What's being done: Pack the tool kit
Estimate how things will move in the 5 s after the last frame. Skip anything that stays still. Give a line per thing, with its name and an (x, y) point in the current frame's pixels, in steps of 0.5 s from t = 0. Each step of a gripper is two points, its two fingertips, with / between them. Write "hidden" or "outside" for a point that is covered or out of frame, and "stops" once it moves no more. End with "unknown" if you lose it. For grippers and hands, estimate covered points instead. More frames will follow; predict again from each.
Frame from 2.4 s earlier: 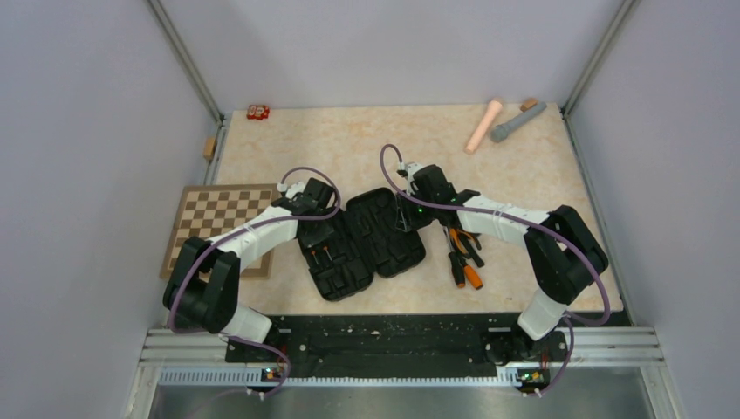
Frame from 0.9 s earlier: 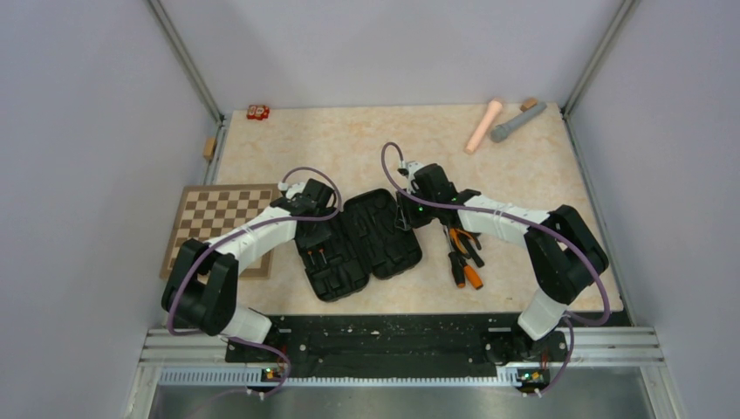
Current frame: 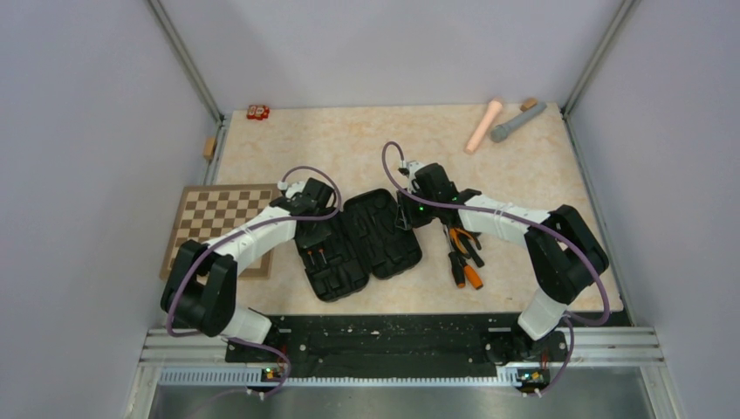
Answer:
left gripper: (313, 244)/(320, 242) (311, 242)/(318, 240) (311, 241)/(318, 238) (305, 220)/(313, 217) (307, 224)/(314, 221) (307, 225)/(314, 222) (306, 223)/(314, 220) (305, 221)/(313, 218) (308, 232)/(315, 229) stops

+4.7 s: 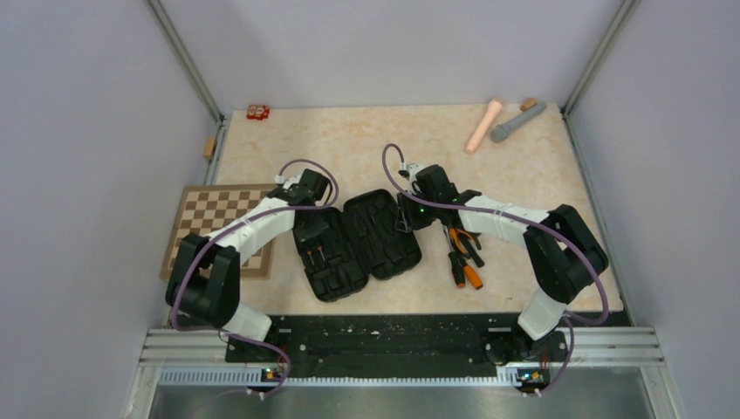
left gripper: (310, 237)/(317, 235) (309, 237)/(316, 234) (309, 236)/(316, 234) (306, 233)/(313, 230) (304, 228)/(311, 224) (302, 222)/(310, 219) (304, 224)/(311, 221) (305, 223)/(312, 219) (307, 226)/(314, 223) stops

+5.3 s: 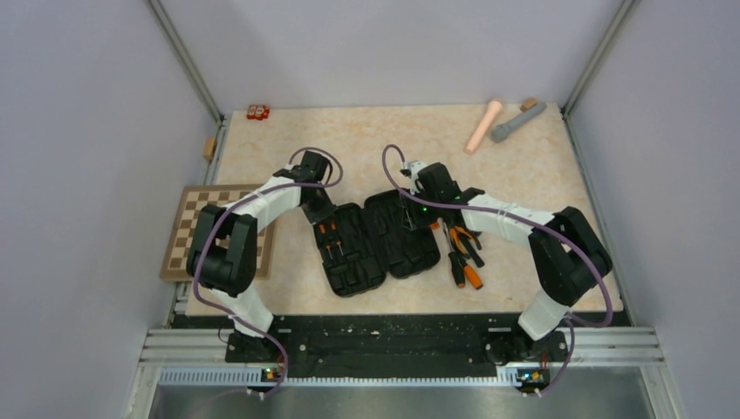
left gripper: (320, 221)/(327, 218) (325, 225)/(332, 222) (328, 234)/(335, 231) (318, 221)/(333, 215) (301, 214)/(324, 206) (256, 230)/(287, 232) stops
right gripper: (407, 227)/(416, 228) (408, 225)/(419, 226) (409, 223)/(421, 225) (418, 219)/(432, 220) (429, 217)/(444, 219) (446, 231)/(461, 232) (447, 242)/(461, 245) (426, 229)/(437, 237) (415, 222)/(424, 233) (437, 243)/(453, 242) (443, 260)/(460, 260)

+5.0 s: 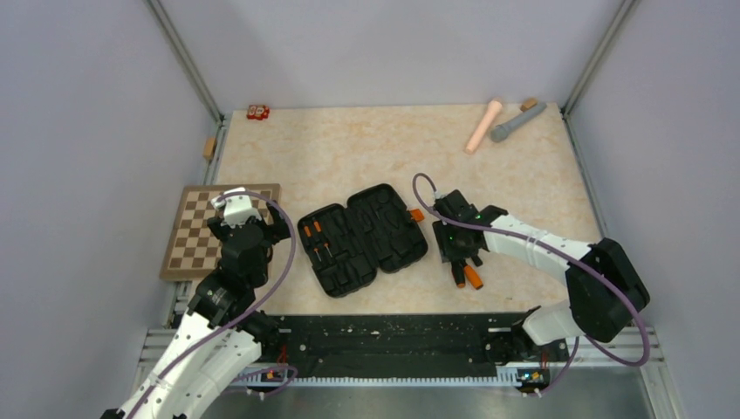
black-handled screwdriver: (453, 259) (447, 260) (443, 260) (449, 259) (443, 260) (441, 260) (441, 260) (441, 258) (434, 248) (402, 240) (365, 247)
right gripper: (443, 260)/(460, 260) (440, 260)/(458, 259) (435, 260)/(452, 259) (436, 258)/(453, 258) (439, 255)/(455, 256) (435, 260)/(446, 260) (436, 259)/(445, 259) (437, 256)/(445, 256) (429, 246)/(437, 246) (397, 238)/(405, 236) (360, 244)/(368, 242)

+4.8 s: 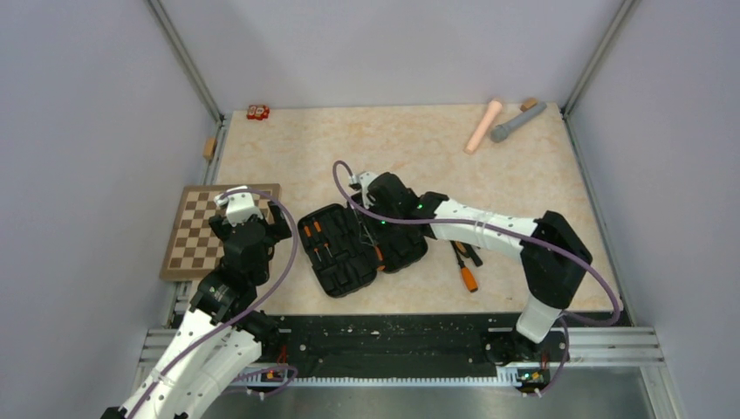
black-handled screwdriver: (371, 244) (356, 251) (356, 250) (365, 242) (374, 235) (370, 236) (366, 239) (360, 237) (338, 233) (338, 234) (346, 237)
left gripper: (260, 233)/(290, 234) (259, 233)/(289, 234) (258, 233)/(288, 234) (284, 209)/(314, 224) (310, 185)/(341, 214) (332, 185)/(360, 227) (343, 210)/(355, 237) (344, 230)/(347, 240) (326, 236)/(330, 242) (330, 240)/(336, 243) (343, 245)/(350, 244)
right gripper: (365, 241)/(373, 238) (352, 249)/(360, 246) (351, 249)/(360, 247) (360, 243)/(365, 238) (369, 237)/(371, 230) (370, 240)/(370, 233) (370, 242)/(369, 235) (366, 239)/(365, 232) (364, 228)/(365, 216) (374, 220)/(379, 208) (386, 215)/(395, 205)

